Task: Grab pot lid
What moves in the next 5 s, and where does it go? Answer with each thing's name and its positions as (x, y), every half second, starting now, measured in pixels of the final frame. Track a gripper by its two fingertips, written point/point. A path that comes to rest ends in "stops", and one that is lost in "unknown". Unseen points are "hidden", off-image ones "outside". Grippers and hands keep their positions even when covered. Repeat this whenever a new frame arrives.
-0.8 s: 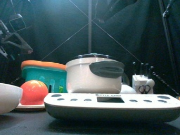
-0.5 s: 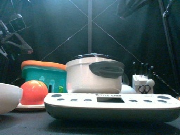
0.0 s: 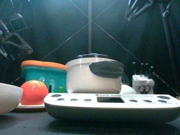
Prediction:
right gripper: (127, 17)/(129, 20) (128, 29)/(131, 32) (129, 41)/(132, 45) (124, 46)/(126, 50) (111, 44)/(112, 49) (98, 42)/(100, 50) (93, 42)/(96, 51) (91, 48)/(94, 53) (89, 52)/(92, 55) stops

